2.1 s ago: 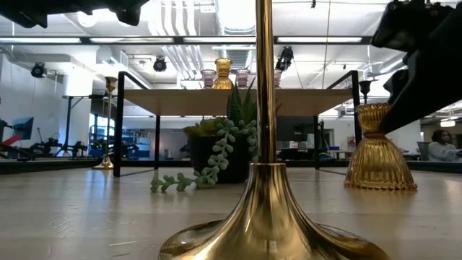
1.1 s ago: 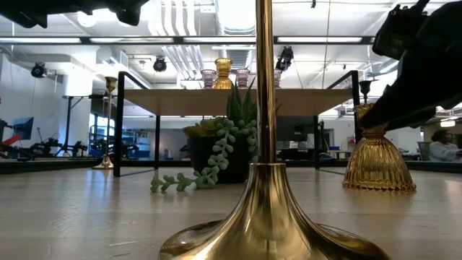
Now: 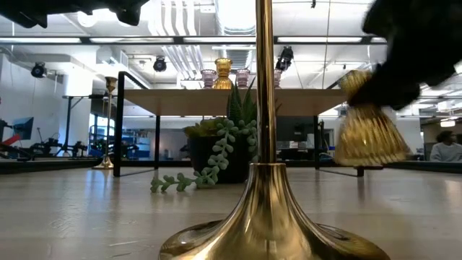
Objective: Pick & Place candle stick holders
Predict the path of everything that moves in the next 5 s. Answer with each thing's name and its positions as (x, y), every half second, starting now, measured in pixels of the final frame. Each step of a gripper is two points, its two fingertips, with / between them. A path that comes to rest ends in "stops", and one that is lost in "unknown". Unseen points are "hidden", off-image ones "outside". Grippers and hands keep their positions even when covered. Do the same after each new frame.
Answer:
amber ribbed glass candle holder: (367, 121) (319, 61) (276, 54) (268, 63) (266, 70) (265, 72) stops
robot's right gripper: (351, 104)/(347, 111) (296, 33)/(295, 40) (267, 45)/(271, 49) (256, 67)/(261, 71) (256, 73)/(261, 75) (257, 74)/(261, 77) (256, 73)/(261, 76) (254, 77)/(259, 80) (253, 78)/(262, 82) (251, 76)/(262, 81) (245, 61)/(257, 67)

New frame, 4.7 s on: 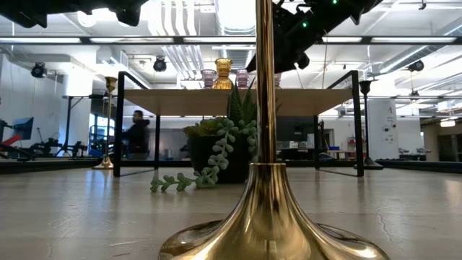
robot's left gripper: outside outside outside outside outside outside outside outside (165, 14)/(165, 14) (164, 38)/(164, 38) (163, 44)/(163, 44)
robot's right gripper: (248, 69)/(260, 75) (245, 52)/(257, 58) outside outside outside outside (378, 61)/(378, 61) (372, 76)/(372, 76) (374, 92)/(374, 92) (376, 96)/(376, 96) (376, 103)/(378, 103)

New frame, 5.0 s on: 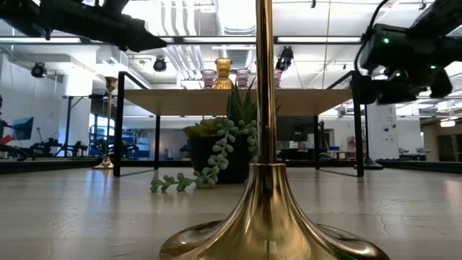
tall black candlestick: (367, 126) (367, 126) (367, 126) (367, 126) (367, 126) (367, 126) (367, 126) (367, 126) (367, 126) (366, 126) (367, 110)
robot's right gripper: (376, 103)/(378, 103) (366, 108)/(382, 106) (368, 112)/(386, 110) (366, 113)/(383, 111) (363, 112)/(380, 110) (356, 114)/(372, 111) (354, 117)/(369, 115) (355, 118)/(368, 116) (356, 118)/(368, 116) (360, 117)/(360, 117) (361, 110)/(361, 110)

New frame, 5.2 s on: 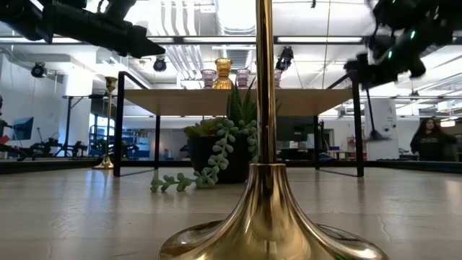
tall black candlestick: (369, 99) (362, 17) (338, 11) (315, 5) (290, 2) (261, 11) (249, 30) (248, 40) (248, 45) stops
robot's right gripper: (361, 92)/(361, 92) (355, 3)/(355, 3) outside outside outside outside outside (242, 13)/(242, 13) (242, 19)/(242, 20) stops

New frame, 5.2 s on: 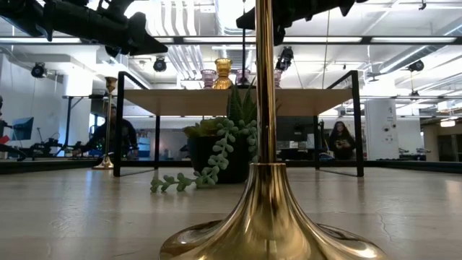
robot's right gripper: (237, 24)/(237, 24) (241, 23)/(241, 23) (240, 24)/(240, 24) (239, 22)/(239, 22) (239, 22)/(239, 24) (238, 17)/(239, 26) (262, 24)/(263, 36) outside/(298, 4) outside outside outside

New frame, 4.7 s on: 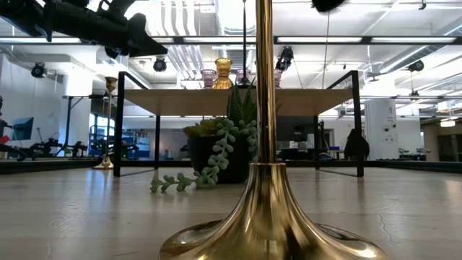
tall gold candlestick: (268, 130) (264, 124) (268, 126) (269, 128) (272, 121) (291, 78) (310, 34) (324, 0) (321, 9) (312, 27) (309, 42)
robot's right gripper: outside outside outside outside outside outside outside outside outside (301, 1)/(301, 1) (295, 21)/(295, 21)

